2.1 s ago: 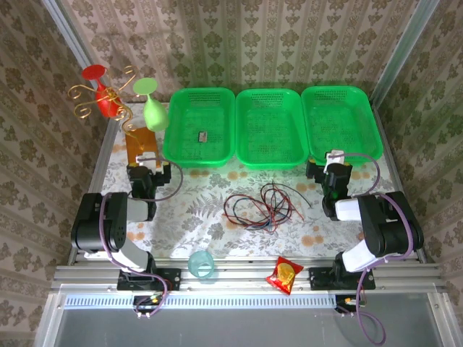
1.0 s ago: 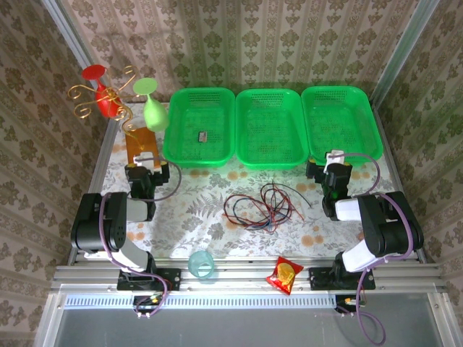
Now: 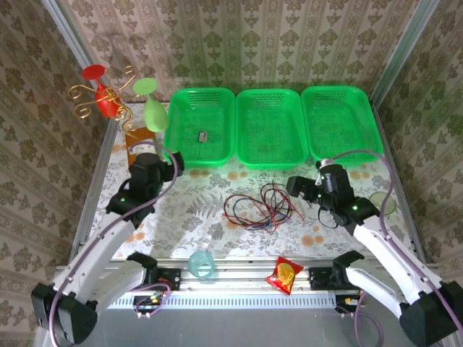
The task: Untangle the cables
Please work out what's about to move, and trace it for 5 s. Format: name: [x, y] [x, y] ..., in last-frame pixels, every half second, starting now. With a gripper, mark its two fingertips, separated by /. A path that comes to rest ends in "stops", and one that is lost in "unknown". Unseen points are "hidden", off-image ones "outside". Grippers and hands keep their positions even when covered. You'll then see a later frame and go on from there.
red cable: [273, 210] [273, 210] [273, 210] [277, 201] [286, 181] [286, 180] [286, 179] [283, 180] [278, 182] stops
blue cable: [269, 215] [269, 215] [269, 215] [275, 204] [285, 184] [286, 183] [287, 182] [284, 182] [279, 184] stops
red cable: [279, 205] [279, 205] [279, 205] [279, 199] [279, 189] stops
black cable: [276, 202] [276, 202] [276, 202] [277, 197] [279, 189] stops
robot's left gripper: [147, 161]/[174, 155] [191, 172]/[217, 172] [201, 175]/[225, 173] [206, 175]/[230, 173] [221, 172]/[243, 173] [258, 171]/[274, 186] [283, 176]/[291, 187] [287, 180]/[287, 180] [280, 172]/[280, 172] [276, 165]/[276, 165] [276, 166]/[276, 166]
robot's right gripper: [292, 181]/[314, 187] [273, 193]/[285, 199] [269, 196]/[271, 197] [280, 178]/[281, 179] [290, 158]/[290, 158] [299, 150]/[299, 151] [298, 146]/[298, 147] [296, 146]/[297, 147] [288, 148]/[299, 160] [285, 162]/[293, 168] [276, 155]/[280, 159]

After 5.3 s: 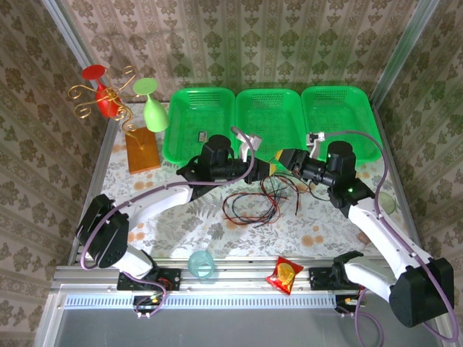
red cable: [274, 181] [286, 159] [283, 149] [275, 142] [276, 142] [276, 140] [274, 133] [272, 124] [263, 107] [260, 112] [279, 106]
blue cable: [276, 183] [288, 165] [287, 150] [284, 136] [284, 136] [284, 135] [281, 123] [278, 109] [269, 94] [235, 96] [212, 105]
robot's left gripper: [275, 168]/[275, 168] [271, 148]/[271, 148] [269, 124]/[269, 124] [272, 107]/[272, 107] [274, 107]/[274, 107] [276, 107]/[276, 107] [276, 108]/[276, 108] [277, 94]/[277, 94] [258, 69]/[258, 69] [210, 91]/[210, 91] [177, 107]/[177, 107]
robot's right gripper: [275, 155]/[279, 158] [288, 150]/[293, 155] [299, 159]/[309, 154] [266, 172]/[281, 154] [260, 157]/[279, 142] [264, 143]/[277, 134] [272, 135]/[273, 135] [286, 139]/[287, 138] [308, 127]/[309, 126] [333, 112]/[334, 112] [359, 104]/[359, 104]

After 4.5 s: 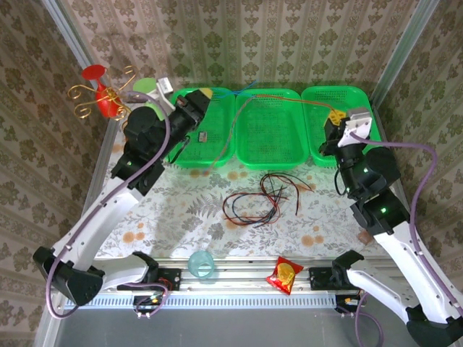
red cable: [260, 112] [279, 106] [281, 106] [291, 106] [329, 95] [384, 106] [385, 117] [372, 125] [359, 134] [345, 137] [340, 138]
blue cable: [235, 96] [212, 105] [198, 124] [183, 137] [164, 150] [139, 164] [148, 160] [166, 152] [183, 145] [200, 146] [205, 148]
robot's left gripper: [209, 91]/[209, 91] [176, 107]/[176, 107] [142, 127]/[142, 127] [124, 147]/[124, 147] [115, 156]/[115, 156] [109, 157]/[109, 157] [120, 139]/[120, 139] [149, 130]/[149, 130] [170, 127]/[170, 127] [183, 125]/[183, 125] [188, 123]/[188, 123]
robot's right gripper: [334, 112]/[335, 112] [359, 104]/[360, 104] [375, 96]/[376, 96] [395, 91]/[396, 91] [416, 94]/[416, 94] [427, 95]/[428, 96] [432, 65]/[433, 65] [409, 48]/[410, 48] [371, 103]/[371, 103] [346, 129]/[346, 129] [337, 133]/[337, 133]

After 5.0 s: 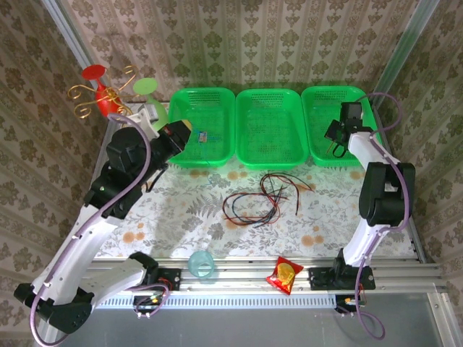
blue cable: [205, 148] [213, 136] [228, 114] [255, 72] [260, 112] [264, 122] [267, 132] [270, 142] stops
robot's left gripper: [188, 123]/[188, 123] [197, 112]/[197, 112] [214, 84]/[214, 84] [244, 30]/[244, 30] [253, 69]/[253, 69] [258, 128]/[258, 128] [252, 133]/[264, 133] [250, 109]/[266, 109] [228, 159]/[242, 156] [217, 177]/[230, 173] [215, 176]/[227, 172]
robot's right gripper: [337, 133]/[338, 133] [329, 145]/[333, 147] [331, 125]/[350, 133] [330, 144]/[350, 154] [335, 149]/[357, 159] [333, 161]/[355, 171] [328, 163]/[350, 173] [299, 184]/[315, 189] [285, 207]/[296, 209] [279, 212]/[286, 212] [274, 209]/[282, 210]

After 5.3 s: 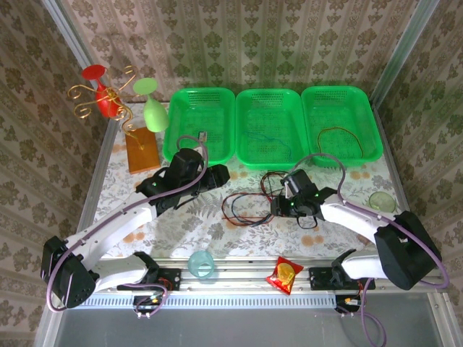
red cable: [279, 188] [278, 188] [278, 188] [278, 183] [273, 158] [272, 151] [275, 171] [278, 180] [280, 181] [274, 171] [270, 159]
black cable: [278, 187] [277, 187] [277, 187] [277, 182] [273, 158] [272, 151] [274, 170] [277, 178] [279, 180] [274, 170] [272, 159]
robot's left gripper: [214, 177]/[227, 173] [216, 178]/[228, 174] [216, 180]/[229, 176] [223, 178]/[235, 174] [226, 176]/[239, 171] [225, 173]/[237, 168] [239, 167]/[249, 162] [260, 162]/[268, 160] [266, 171]/[274, 170] [265, 170]/[271, 166] [275, 159]/[279, 156]
robot's right gripper: [272, 209]/[280, 209] [272, 213]/[277, 214] [276, 211]/[277, 211] [283, 186]/[284, 186] [287, 146]/[287, 146] [280, 155]/[281, 155] [276, 171]/[276, 171] [278, 170]/[278, 170] [281, 167]/[281, 167] [283, 158]/[283, 158] [280, 148]/[281, 149]

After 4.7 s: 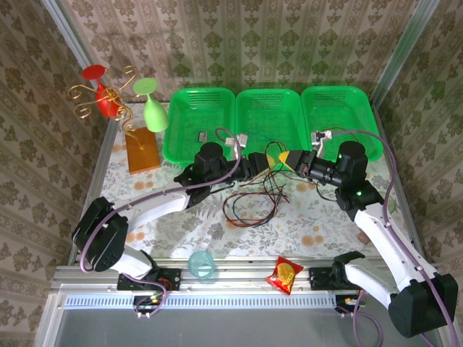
red cable: [269, 163] [271, 156] [271, 151] [271, 149] [272, 148] [291, 153] [305, 154] [344, 152] [363, 153] [356, 114] [349, 104]
black cable: [271, 163] [272, 156] [271, 151] [267, 149] [243, 149] [226, 152] [213, 151] [173, 156] [152, 158] [184, 163] [187, 170]
robot's left gripper: [268, 165]/[273, 161] [277, 161]/[281, 157] [284, 162]/[287, 159] [272, 162]/[272, 162] [230, 164]/[230, 164] [200, 157]/[201, 157] [171, 159]/[171, 159] [137, 162]/[137, 161] [127, 164]/[127, 163] [147, 165]/[148, 164] [159, 166]/[160, 165]
robot's right gripper: [280, 156]/[281, 156] [282, 144]/[282, 144] [282, 137]/[282, 138] [287, 140]/[287, 140] [301, 141]/[301, 142] [316, 154]/[316, 154] [340, 156]/[341, 156] [373, 162]/[374, 162] [381, 158]/[382, 158] [385, 101]/[385, 101] [364, 93]/[365, 94]

